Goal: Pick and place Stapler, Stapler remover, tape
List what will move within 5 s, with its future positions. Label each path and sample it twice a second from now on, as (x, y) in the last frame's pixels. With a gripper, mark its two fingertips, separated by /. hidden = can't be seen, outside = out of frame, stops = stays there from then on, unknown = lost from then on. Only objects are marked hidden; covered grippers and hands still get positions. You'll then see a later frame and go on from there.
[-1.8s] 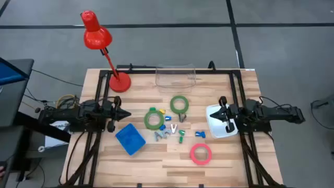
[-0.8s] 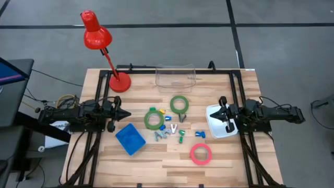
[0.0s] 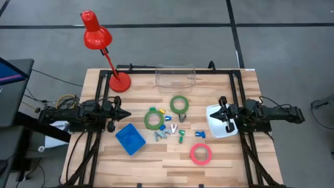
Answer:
robot's right gripper: (210, 115)/(210, 115) (210, 115)/(210, 115) (210, 115)/(210, 115) (210, 115)/(210, 115) (210, 115)/(210, 115) (210, 115)/(210, 115) (215, 109)/(215, 109) (233, 90)/(233, 90) (243, 75)/(243, 75) (235, 66)/(235, 66) (226, 68)/(226, 68)

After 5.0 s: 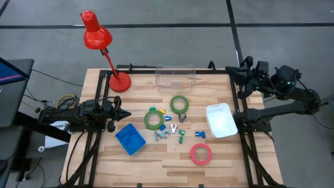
robot's right gripper: (226, 68)/(226, 68) (219, 73)/(219, 73) (198, 80)/(198, 80) (184, 89)/(184, 89) (185, 86)/(185, 86) (190, 81)/(190, 81) (186, 89)/(186, 89) (183, 99)/(183, 99) (178, 105)/(178, 104) (175, 112)/(175, 106) (175, 114)/(176, 106)

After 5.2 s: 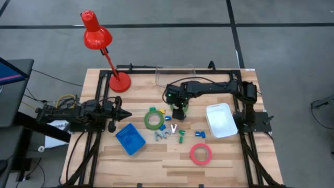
green tape roll: (179, 104) (179, 104) (179, 104) (179, 104) (179, 104) (180, 104) (180, 104) (180, 104) (177, 105) (175, 103) (177, 90)
robot's right gripper: (174, 113)/(176, 105) (172, 110)/(174, 102) (173, 112)/(175, 104) (173, 111)/(176, 104) (174, 113)/(176, 106) (175, 112)/(177, 107) (176, 111)/(177, 109) (176, 112)/(177, 110) (174, 111)/(175, 109) (172, 114)/(173, 111) (171, 100)/(172, 98)

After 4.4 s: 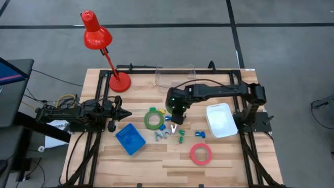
green tape roll: (175, 105) (177, 92) (179, 79) (180, 69) (178, 72) (180, 74) (181, 75) (174, 79) (169, 81) stops
robot's right gripper: (172, 114)/(173, 111) (171, 104)/(172, 102) (174, 82)/(175, 80) (175, 77)/(177, 75) (174, 80)/(175, 78) (178, 81)/(179, 79) (178, 83)/(180, 80) (177, 85)/(181, 79) (174, 91)/(177, 84) (171, 108)/(171, 100) (177, 120)/(177, 111)

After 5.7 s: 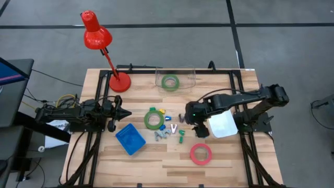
pink tape roll: (201, 154) (201, 154) (201, 154) (201, 154) (201, 154) (201, 154) (191, 145) (183, 120) (177, 87) (179, 71) (182, 77)
robot's right gripper: (192, 130)/(189, 121) (199, 143)/(194, 134) (199, 150)/(194, 142) (199, 151)/(194, 143) (198, 149)/(195, 143) (198, 147)/(196, 145) (189, 140)/(188, 137) (180, 111)/(180, 108) (179, 82)/(180, 79) (183, 67)/(185, 65) (186, 71)/(187, 69)

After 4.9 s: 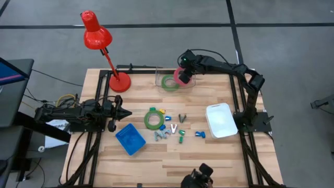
robot's right gripper: (186, 72)/(187, 70) (185, 73)/(189, 68) (185, 76)/(190, 69) (187, 96)/(189, 87) (190, 108)/(188, 100) (187, 112)/(187, 103) (183, 114)/(185, 105) (184, 113)/(188, 106) (183, 115)/(187, 108) (180, 118)/(182, 111) (185, 119)/(185, 111)

